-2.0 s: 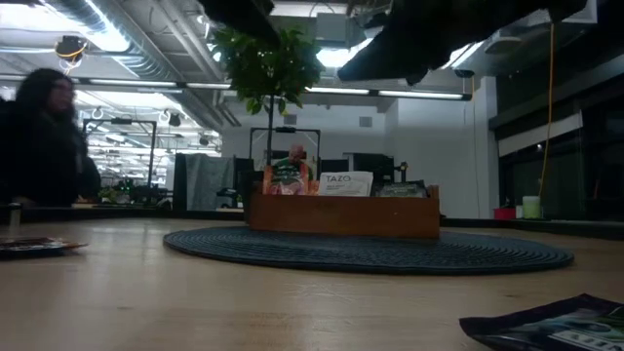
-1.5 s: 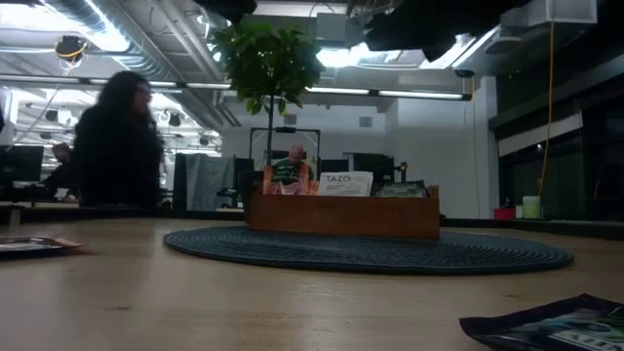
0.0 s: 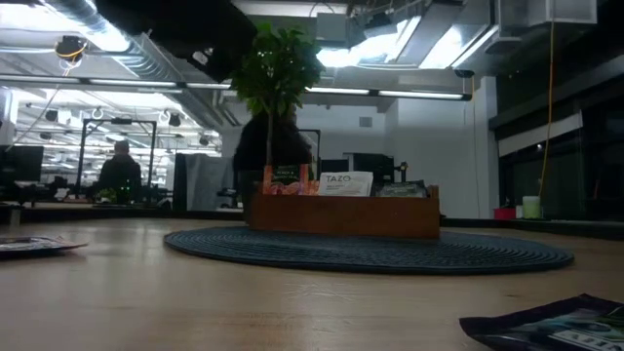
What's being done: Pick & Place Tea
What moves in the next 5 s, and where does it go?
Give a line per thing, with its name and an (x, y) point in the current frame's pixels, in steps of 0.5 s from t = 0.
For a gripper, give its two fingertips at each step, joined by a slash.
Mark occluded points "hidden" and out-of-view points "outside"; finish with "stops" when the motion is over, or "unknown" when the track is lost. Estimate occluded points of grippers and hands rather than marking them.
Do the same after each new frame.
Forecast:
red-orange tea packet: hidden hidden hidden hidden hidden (602, 272) (595, 272) (600, 273) (602, 269) (601, 260) (596, 249)
robot's left gripper: (250, 41)/(250, 41) (256, 30)/(255, 29) (262, 26)/(261, 25) (269, 31)/(268, 30) (269, 31)/(269, 30) (335, 73)/(336, 64) (376, 120)/(381, 97) (377, 121)/(382, 99) (377, 122)/(383, 100) (376, 124)/(384, 102) (375, 136)/(389, 100)

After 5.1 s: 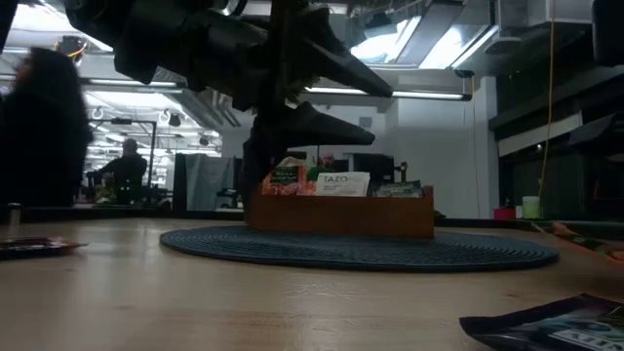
red-orange tea packet: (595, 247) (571, 250) (571, 257) (571, 255) (570, 253) (562, 253) (558, 253) (555, 255) (547, 258) (533, 263) (533, 262)
robot's left gripper: (375, 138)/(391, 96) (469, 203)/(503, 141) (503, 220)/(543, 152) (487, 219)/(518, 152) (496, 211)/(519, 164) (443, 184)/(461, 153) (438, 197)/(463, 166) (429, 219)/(461, 186) (430, 216)/(463, 182) (433, 258)/(470, 225) (454, 258)/(489, 225)
robot's right gripper: outside outside outside outside outside outside outside outside outside (616, 293)/(616, 293) (616, 293)/(616, 293)

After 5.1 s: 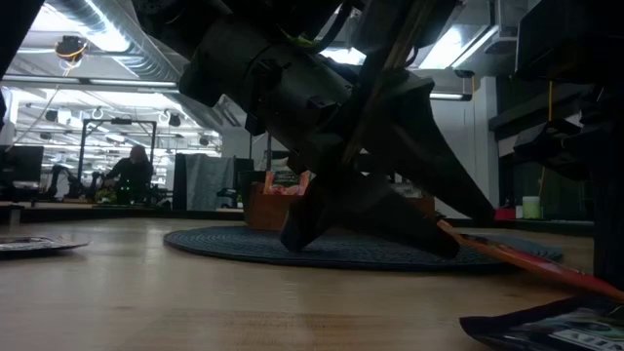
red-orange tea packet: (533, 262) (533, 246) (509, 187) (405, 157) (300, 128) (281, 121) (283, 124) (281, 147) (280, 169) (280, 183) (281, 183)
robot's left gripper: (456, 255)/(486, 227) (478, 236)/(478, 236) (448, 159)/(448, 159) (316, 94)/(316, 93) (268, 93)/(268, 93) (266, 114)/(266, 114) (269, 116)/(269, 115) (272, 147)/(272, 147) (268, 165)/(268, 165) (270, 162)/(265, 164) (261, 112)/(254, 114)
robot's right gripper: (616, 293)/(616, 293) (617, 280)/(617, 280) outside (604, 63)/(604, 63) (452, 68)/(450, 70) (395, 79)/(395, 82) (396, 95)/(395, 97) (386, 105)/(386, 107) (388, 111)/(388, 113) stops

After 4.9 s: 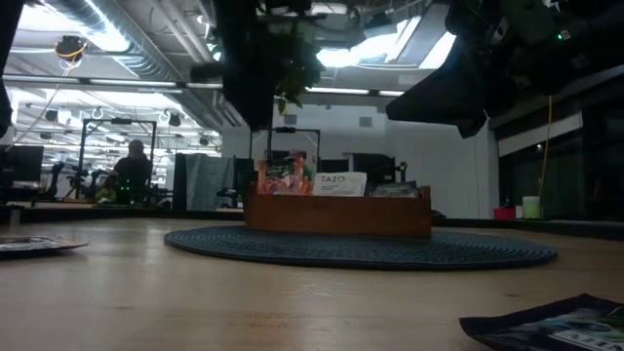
red-orange tea packet: (29, 247) (29, 247) (29, 247) (29, 247) (29, 247) (29, 247) (29, 247) (47, 244) (87, 237) (111, 233) (128, 233)
robot's left gripper: (265, 129)/(257, 132) (241, 45)/(240, 45) (168, 21)/(168, 21) (82, 82)/(82, 82) outside (16, 224)/(16, 224) (14, 230)/(14, 230) (15, 249)/(14, 249) (69, 257)/(69, 257) (78, 266)/(78, 266) (103, 258)/(103, 258)
robot's right gripper: (388, 111)/(388, 113) (386, 115)/(386, 116) (386, 115)/(386, 117) (338, 68)/(338, 69) (265, 81)/(266, 83) (262, 88)/(263, 90) (262, 88)/(264, 91) (262, 88)/(264, 91) (264, 94)/(266, 98) (238, 115)/(259, 155) (232, 107)/(266, 168)

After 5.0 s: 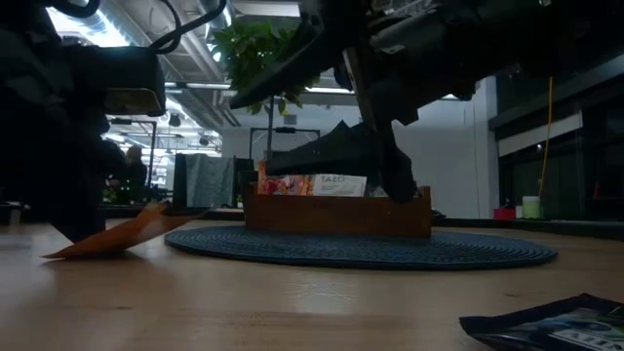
red-orange tea packet: (128, 233) (145, 233) (161, 233) (166, 230) (160, 230) (226, 188) (280, 121) (286, 126) (276, 114) stops
robot's left gripper: (103, 258)/(103, 258) (118, 254)/(118, 254) (131, 249)/(131, 249) (141, 243)/(141, 243) (133, 209)/(133, 209) (149, 34)/(147, 32) (242, 37)/(235, 23) (275, 72)/(269, 54) (287, 93)/(284, 81) (285, 90)/(280, 79) (284, 85)/(283, 84)
robot's right gripper: (232, 107)/(266, 168) (190, 144)/(233, 199) (178, 182)/(223, 225) (199, 204)/(220, 223) (210, 215)/(211, 215) (248, 158)/(248, 159) (300, 95)/(300, 95) (304, 99)/(304, 99) (298, 91)/(298, 91) stops

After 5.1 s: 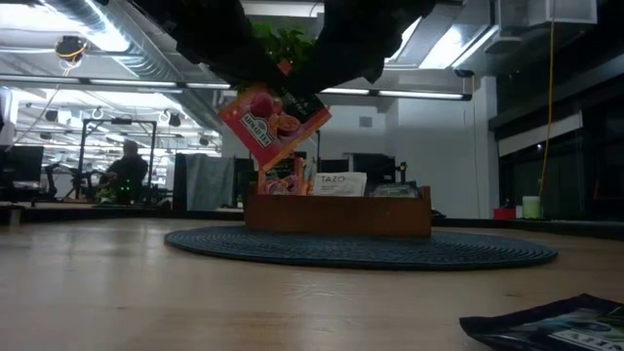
red-orange tea packet: (275, 116) (263, 83) (255, 67) (268, 97) (278, 130) (285, 165) (286, 176) (289, 174) (286, 182) stops
robot's left gripper: (284, 84)/(284, 84) (270, 53)/(270, 52) (253, 35)/(253, 35) (265, 68)/(265, 68) (277, 112)/(277, 112) (284, 144)/(284, 144) (284, 160)/(284, 160) (291, 154)/(291, 154) (289, 161)/(289, 161) (289, 161)/(289, 161) (287, 153)/(288, 152)
robot's right gripper: (294, 93)/(295, 94) (303, 65)/(308, 73) (315, 115)/(320, 118) (305, 128)/(312, 131) (307, 110)/(314, 115) (314, 103)/(320, 108) stops

